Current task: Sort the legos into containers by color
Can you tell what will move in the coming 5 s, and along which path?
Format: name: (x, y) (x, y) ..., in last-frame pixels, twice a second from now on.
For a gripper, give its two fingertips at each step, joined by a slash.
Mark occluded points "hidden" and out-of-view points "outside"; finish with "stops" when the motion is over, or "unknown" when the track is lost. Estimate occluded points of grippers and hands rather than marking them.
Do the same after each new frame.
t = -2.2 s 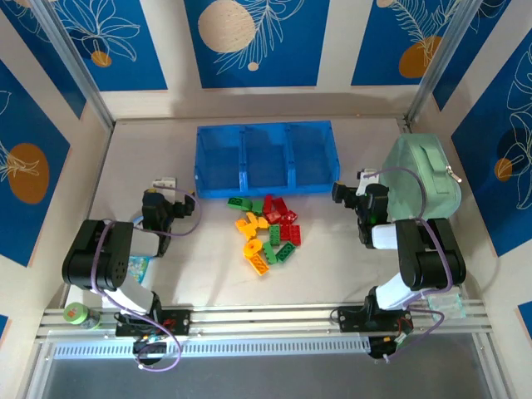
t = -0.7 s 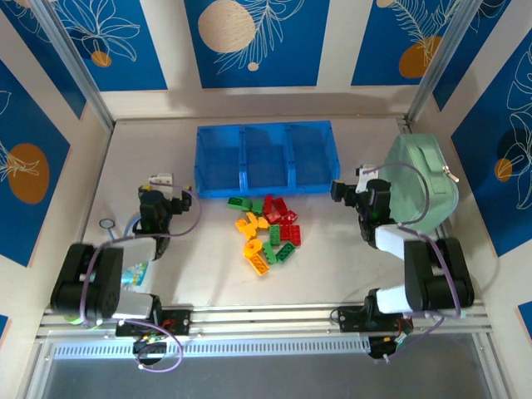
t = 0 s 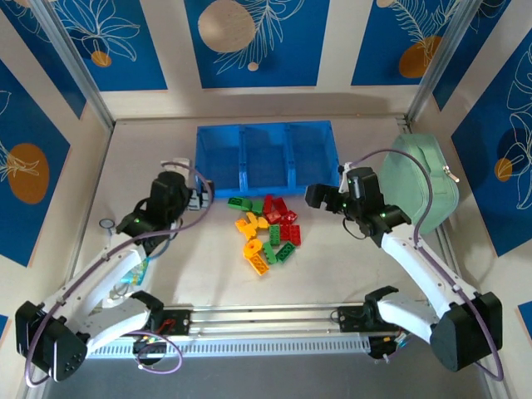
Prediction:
green lego brick: (239, 203) (239, 203) (239, 203) (239, 203) (238, 204) (236, 206) (229, 211) hidden hidden hidden hidden
robot's left gripper: (174, 182)/(206, 183) (219, 227)/(241, 231) (218, 220)/(236, 218) (225, 200)/(242, 197) (227, 193)/(243, 191) (227, 199)/(241, 197) (218, 210)/(232, 207) (214, 217)/(233, 214) (218, 217)/(226, 216) (222, 199)/(230, 198) (221, 168)/(229, 168)
robot's right gripper: (312, 192)/(339, 196) (299, 210)/(326, 210) (298, 213)/(321, 213) (297, 214)/(319, 214) (297, 214)/(319, 214) (297, 216)/(318, 216) (298, 216)/(319, 216) (298, 216)/(319, 216) (299, 220)/(320, 220) stops

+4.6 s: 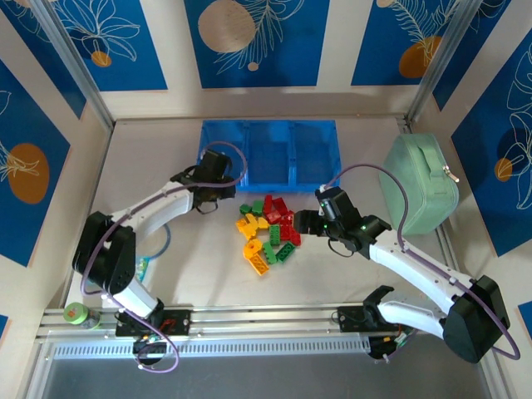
red lego brick: (295, 235) (295, 235) (295, 235) (295, 235) (295, 235) (295, 235) (296, 235) (297, 233) (300, 230) (306, 214) (317, 177)
robot's left gripper: (220, 188)/(228, 188) (221, 168)/(229, 167) (211, 169)/(233, 168) (204, 204)/(227, 205) (198, 237)/(221, 236) (181, 240)/(204, 236) (182, 243)/(206, 239) (183, 243)/(207, 240) (185, 241)/(208, 238) (185, 241)/(208, 238) (198, 245)/(221, 246)
robot's right gripper: (299, 220)/(320, 220) (301, 222)/(321, 222) (302, 226)/(323, 226) (294, 226)/(318, 226) (293, 228)/(309, 229) (294, 232)/(310, 233) (293, 235)/(308, 235) (297, 232)/(310, 233) (298, 232)/(314, 233) (303, 233)/(313, 233) (314, 184)/(322, 186)

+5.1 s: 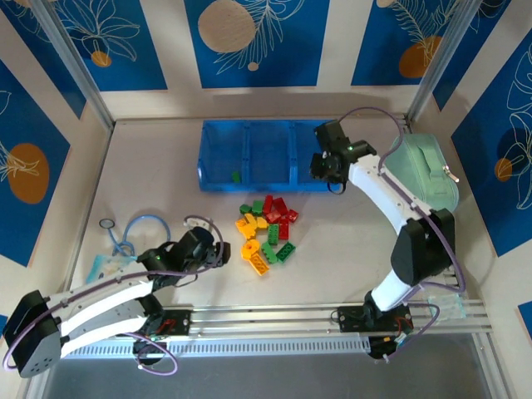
rounded yellow lego piece: (250, 249) (250, 249) (250, 249) hidden hidden (258, 196) hidden hidden (272, 177) stops
robot's left gripper: (202, 246)/(225, 247) (213, 248)/(234, 251) (226, 245)/(246, 249) (237, 248)/(255, 252) (246, 245)/(257, 248) (245, 222)/(256, 225) (259, 175)/(270, 176) (263, 165)/(273, 167) (250, 167)/(273, 171) (214, 206)/(238, 209) (195, 232)/(218, 233)
robot's right gripper: (318, 173)/(327, 175) (310, 161)/(327, 163) (306, 171)/(326, 173) (308, 221)/(328, 222) (314, 218)/(332, 221) (316, 221)/(334, 224) (315, 227)/(333, 230) (316, 232)/(333, 235) (311, 236)/(330, 238) (275, 247)/(296, 240) (245, 257)/(262, 246)

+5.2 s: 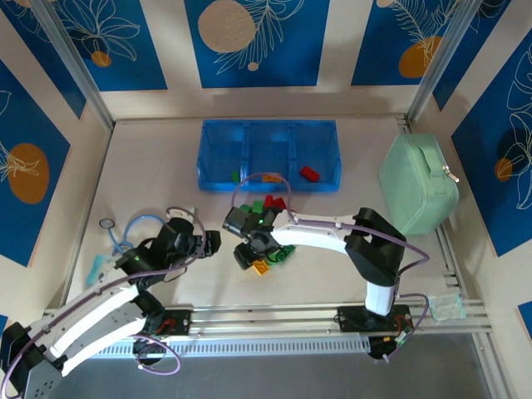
yellow lego brick: (258, 264) (261, 235) (264, 206) (267, 180) (274, 168) (271, 155) stops
robot's left gripper: (192, 235)/(215, 235) (187, 238)/(211, 238) (187, 239)/(210, 238) (187, 240)/(210, 240) (196, 244)/(219, 245) (226, 245)/(249, 250) (257, 250)/(279, 256) (267, 248)/(285, 251) (267, 251)/(275, 253) (240, 205)/(248, 206) (219, 167)/(228, 166)
robot's right gripper: (247, 260)/(264, 249) (252, 268)/(264, 258) (253, 246)/(260, 242) (267, 173)/(275, 171) (265, 160)/(282, 157) (273, 177)/(295, 173) (302, 203)/(323, 203) (309, 211)/(330, 212) (313, 215)/(332, 217) (314, 220)/(333, 222) (311, 227)/(330, 229)

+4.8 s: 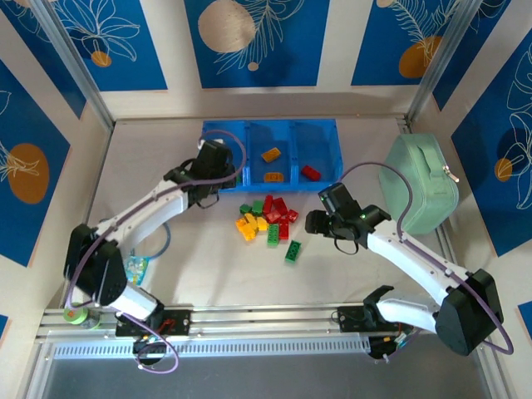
dark green lego brick: (293, 251) (293, 251) (293, 251) (293, 251) hidden hidden hidden hidden hidden (226, 176) (226, 176)
robot's left gripper: (221, 175)/(230, 175) (216, 161)/(236, 159) (246, 186)/(268, 191) (279, 234)/(299, 244) (284, 246)/(299, 254) (279, 240)/(286, 243) (230, 185)/(238, 185) (222, 163)/(229, 162) (213, 167)/(233, 165) (253, 209)/(272, 214) (264, 232)/(279, 236)
robot's right gripper: (313, 224)/(332, 226) (313, 228)/(332, 230) (317, 224)/(338, 228) (327, 225)/(348, 233) (331, 227)/(351, 236) (330, 227)/(350, 236) (327, 230)/(346, 239) (322, 233)/(341, 241) (319, 235)/(339, 242) (316, 234)/(335, 241) (316, 233)/(335, 240)

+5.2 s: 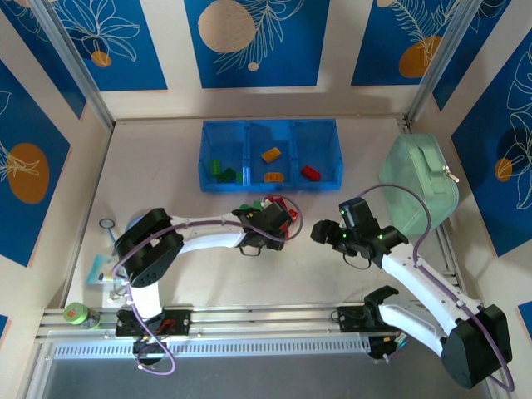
robot's left gripper: (265, 236)/(278, 240) (268, 238)/(277, 240) (258, 218)/(267, 220) (224, 178)/(232, 178) (219, 162)/(228, 160) (206, 169)/(228, 167) (204, 215)/(226, 217) (195, 238)/(217, 237) stops
robot's right gripper: (317, 234)/(335, 241) (317, 234)/(336, 241) (317, 235)/(336, 242) (317, 234)/(336, 241) (318, 233)/(336, 240) (315, 234)/(335, 241) (282, 235)/(303, 234) (246, 240)/(263, 233) (246, 241)/(261, 233) (247, 238)/(258, 233) (248, 237)/(256, 233)

